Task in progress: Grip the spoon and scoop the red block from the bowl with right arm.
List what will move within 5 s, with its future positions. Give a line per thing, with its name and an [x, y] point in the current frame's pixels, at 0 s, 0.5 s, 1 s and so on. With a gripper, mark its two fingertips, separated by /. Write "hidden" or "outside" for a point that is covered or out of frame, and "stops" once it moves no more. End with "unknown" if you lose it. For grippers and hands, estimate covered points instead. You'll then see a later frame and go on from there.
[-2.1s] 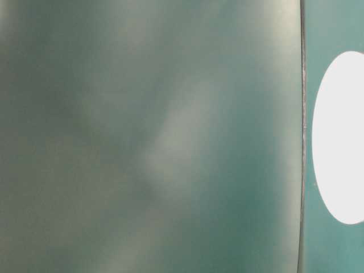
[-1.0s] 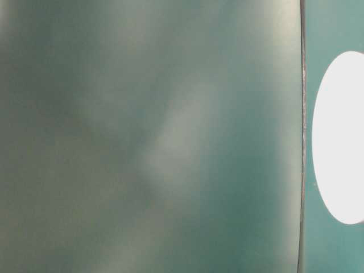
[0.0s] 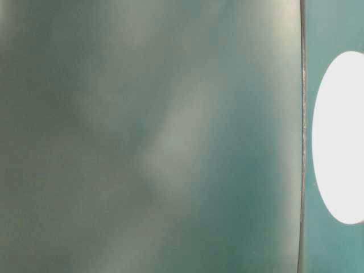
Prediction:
red plastic spoon: hidden hidden hidden hidden hidden hidden hidden hidden hidden [261, 17] [219, 45]

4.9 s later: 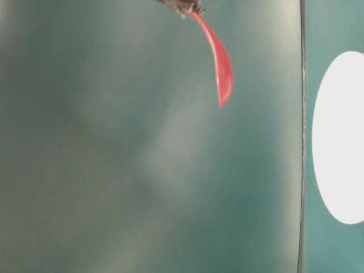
red plastic spoon: [213, 40] [244, 65] [286, 70] [309, 79] [326, 89] [343, 99] [328, 139] [325, 146] [322, 148] [312, 148] [301, 139]
small red-orange block: hidden hidden hidden hidden hidden hidden [362, 196] [358, 200] [362, 197] [347, 198] [330, 194]
black robot gripper: [197, 10]/[191, 14] [222, 42]/[215, 46] [258, 52]/[255, 57] [282, 64]/[279, 69] [303, 76]/[300, 81] [324, 88]/[321, 93] [311, 124]/[309, 130] [308, 132]/[305, 136] [305, 136]/[303, 140] [292, 135]/[289, 139] [284, 122]/[281, 127]

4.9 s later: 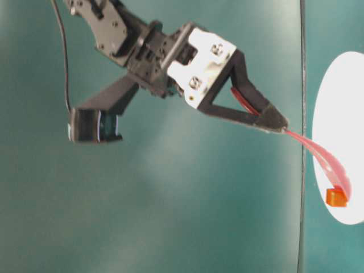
red plastic spoon: [304, 142] [287, 128] [297, 110] [292, 105] [244, 103] [212, 99] stops
small red-orange block: [337, 197] [305, 183] [307, 158] [296, 152] [247, 150] [218, 144] stops
black robot gripper: [287, 125]/[283, 130] [275, 108]/[270, 112] [288, 86]/[283, 90] [285, 81]/[279, 85] [238, 78]/[232, 81] [203, 73]/[197, 76] [198, 72]/[192, 75] stops

